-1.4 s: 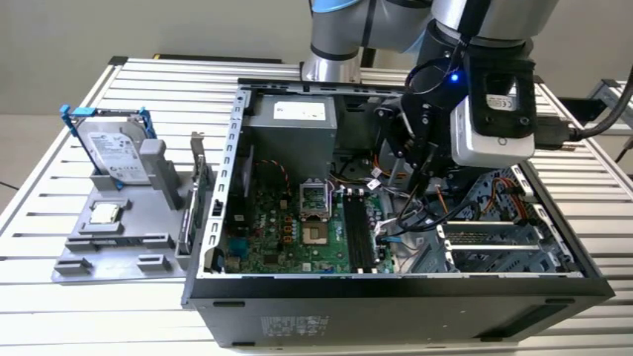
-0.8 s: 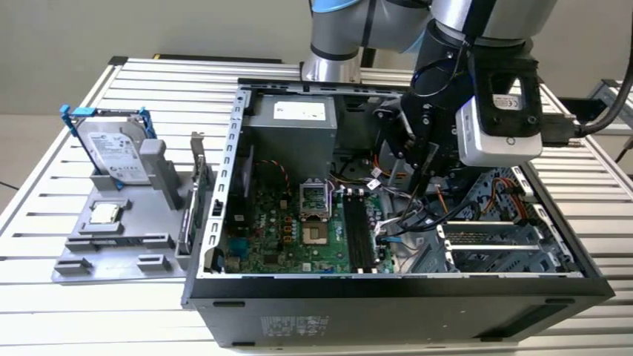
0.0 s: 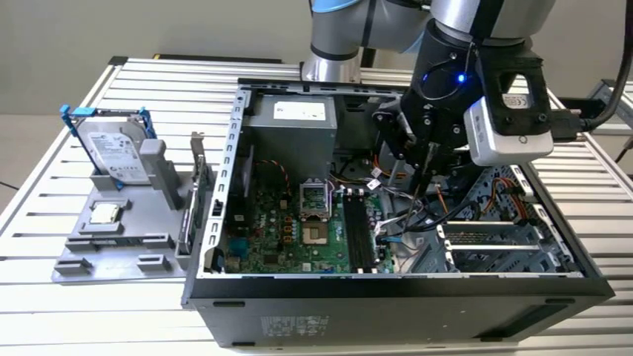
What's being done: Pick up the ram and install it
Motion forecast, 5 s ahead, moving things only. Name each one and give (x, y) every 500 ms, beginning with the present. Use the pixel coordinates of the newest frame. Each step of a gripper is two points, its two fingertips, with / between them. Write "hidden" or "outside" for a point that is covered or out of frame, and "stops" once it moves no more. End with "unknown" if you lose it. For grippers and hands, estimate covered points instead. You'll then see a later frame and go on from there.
RAM stick: (414, 206) (417, 207) (419, 209) (421, 210) (423, 212) (426, 212) stops

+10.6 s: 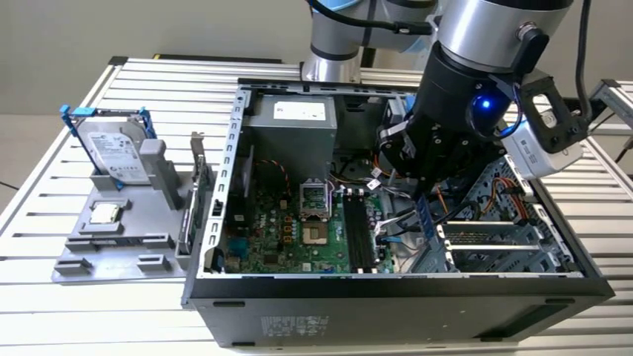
RAM stick: (425, 218) (425, 218) (424, 219) (423, 220) (421, 220) (418, 221) (413, 222) (409, 223) (406, 223) (402, 223) (400, 224)
gripper: (418, 195)/(418, 195) (418, 196)/(418, 196) (418, 196)/(418, 196) (417, 197)/(417, 197) (416, 198)/(416, 198) (412, 199)/(412, 199) (408, 199)/(408, 199) (404, 200)/(404, 200) (400, 201)/(400, 201) (397, 202)/(397, 202) (395, 203)/(395, 203)

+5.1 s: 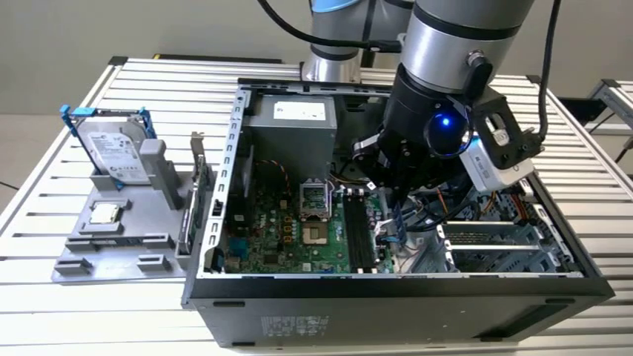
RAM stick: (400, 224) (398, 225) (397, 225) (395, 227) (393, 228) (392, 230) (390, 233) (388, 235) stops
gripper: (394, 203)/(394, 203) (393, 204)/(393, 204) (392, 205)/(392, 205) (391, 205)/(391, 205) (389, 206)/(389, 206) (388, 208)/(388, 208) (386, 211)/(386, 211) (385, 214)/(385, 214) stops

